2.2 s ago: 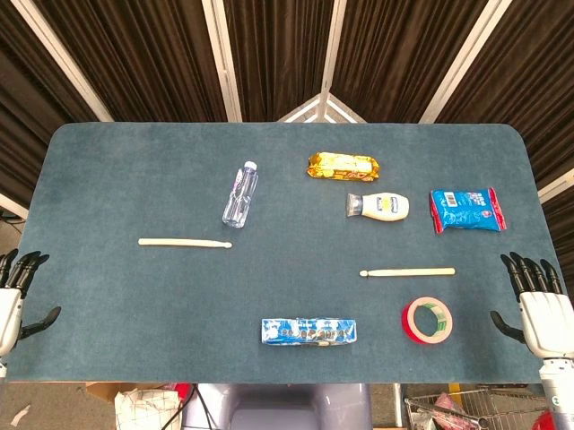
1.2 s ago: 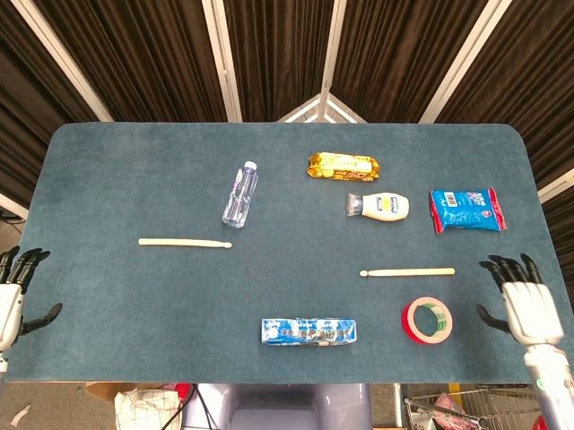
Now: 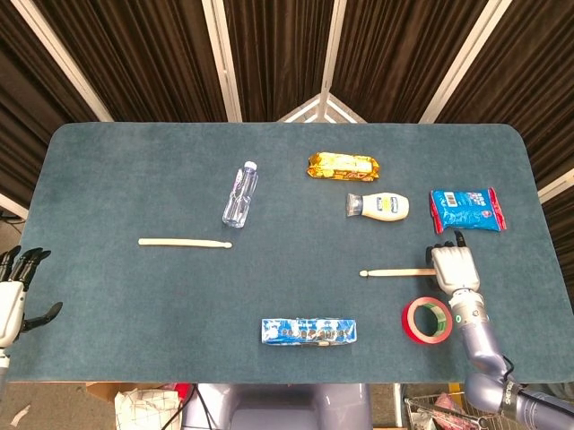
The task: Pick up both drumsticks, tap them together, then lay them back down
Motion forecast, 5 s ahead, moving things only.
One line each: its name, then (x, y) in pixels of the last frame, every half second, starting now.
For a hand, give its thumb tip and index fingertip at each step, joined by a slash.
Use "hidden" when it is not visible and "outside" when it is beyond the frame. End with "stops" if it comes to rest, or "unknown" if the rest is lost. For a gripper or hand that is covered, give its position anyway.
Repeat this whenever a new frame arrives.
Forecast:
wooden drumstick: (407, 272) (407, 272) (407, 272) (407, 272) (407, 272) (406, 272) (400, 269) (391, 266) (389, 263) (388, 247) (388, 234)
left robot hand: (61, 303)/(50, 252) (61, 304)/(50, 253) (61, 304)/(51, 253) (64, 305)/(53, 254) (64, 305)/(54, 255) (65, 305)/(56, 255) (65, 305)/(56, 254) (65, 304)/(56, 253) (64, 301)/(55, 250) (69, 281)/(67, 234) (96, 267)/(100, 228)
right robot hand: (430, 279)/(429, 262) (428, 279)/(423, 265) (427, 278)/(423, 265) (426, 278)/(424, 266) (426, 278)/(425, 267) (425, 278)/(425, 267) (421, 277)/(420, 266) (415, 277)/(413, 265) (411, 274)/(410, 263) (407, 261)/(409, 248) (407, 250)/(410, 237)

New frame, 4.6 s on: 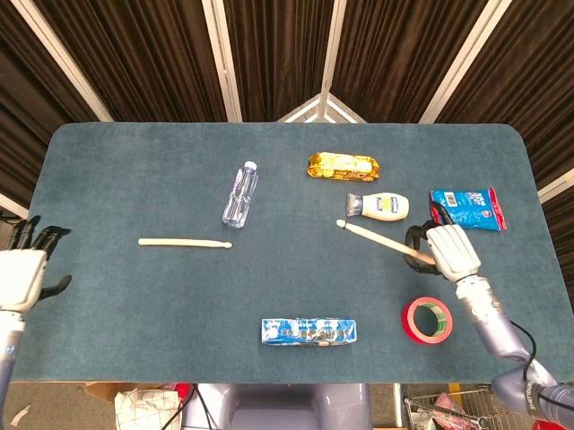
wooden drumstick: (387, 243) (389, 232) (393, 224) (401, 221) (409, 218) stops
left robot hand: (70, 277)/(70, 230) (103, 264)/(108, 228) (130, 254)/(138, 228) (151, 249)/(158, 230) (163, 248)/(169, 234) (168, 246)/(173, 234) stops
right robot hand: (406, 257)/(409, 245) (407, 248)/(410, 235) (411, 241)/(414, 229) (418, 238)/(422, 225) (425, 236)/(429, 222) stops

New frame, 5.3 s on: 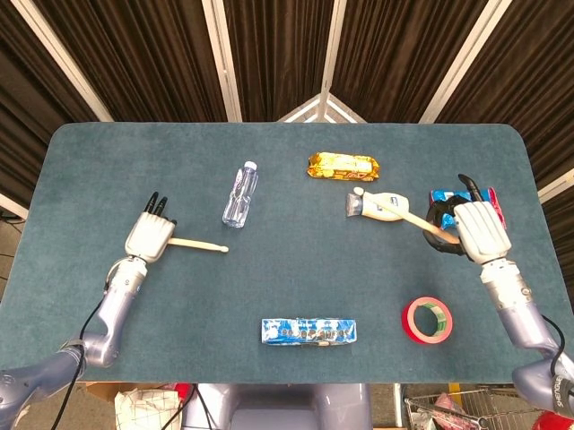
wooden drumstick: (182, 242) (185, 232) (200, 219) (211, 217) (221, 219) (237, 245) (259, 245) (272, 230) (286, 218) (293, 211) (296, 221)
wooden drumstick: (408, 217) (400, 216) (384, 196) (364, 185) (343, 187) (339, 196) (335, 200) (338, 202) (339, 205) (333, 214) (319, 221)
left robot hand: (166, 245)/(171, 235) (170, 237)/(170, 228) (187, 228)/(184, 218) (200, 225)/(195, 216) (211, 228)/(205, 218) (229, 241)/(225, 229) (253, 244)/(250, 231) (261, 231)/(256, 221) (273, 223)/(267, 212) (280, 218)/(274, 207) (283, 225)/(278, 213)
right robot hand: (424, 233)/(428, 220) (417, 232)/(421, 219) (402, 216)/(406, 202) (383, 209)/(387, 194) (364, 210)/(367, 196) (361, 219)/(364, 205) (355, 222)/(359, 209) (360, 224)/(362, 210) (361, 227)/(364, 212) (356, 234)/(358, 219) (343, 240)/(345, 226)

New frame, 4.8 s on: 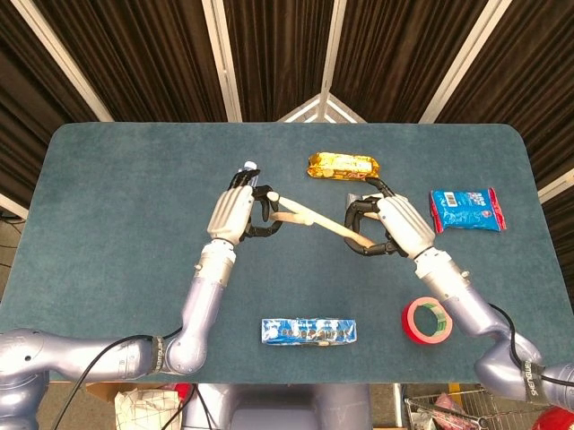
wooden drumstick: (291, 218) (302, 225) (291, 223) (227, 214) (171, 245) (154, 260) (170, 269) stops
wooden drumstick: (322, 220) (314, 221) (319, 216) (350, 215) (370, 239) (371, 262) (377, 262) (379, 262) (370, 272) (353, 279) (351, 274)
left robot hand: (280, 222)/(274, 211) (289, 229)/(283, 217) (279, 228)/(274, 216) (214, 219)/(207, 208) (153, 249)/(149, 237) (136, 264)/(134, 254) (156, 274)/(157, 262) (153, 264)/(154, 246) (133, 254)/(133, 233) (122, 251)/(122, 230) (119, 252)/(119, 230)
right robot hand: (346, 239)/(348, 225) (338, 241)/(341, 227) (344, 236)/(346, 222) (372, 233)/(375, 220) (390, 254)/(392, 240) (391, 275)/(392, 262) (396, 275)/(397, 262) (398, 275)/(400, 262) (391, 281)/(389, 269) (375, 284)/(370, 273) (371, 280)/(367, 268)

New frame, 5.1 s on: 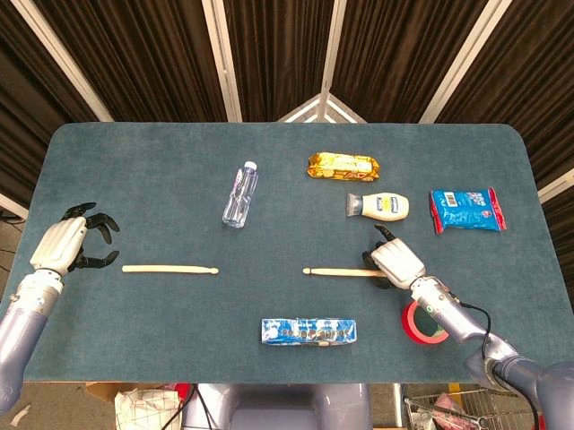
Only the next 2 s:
left robot hand: (118, 252)/(118, 230) (117, 252)/(117, 231) (113, 252)/(113, 231) (103, 260)/(103, 233) (89, 271)/(89, 233)
right robot hand: (371, 279)/(367, 267) (375, 278)/(370, 266) (386, 270)/(370, 241) (409, 266)/(399, 218) (428, 263)/(430, 203)

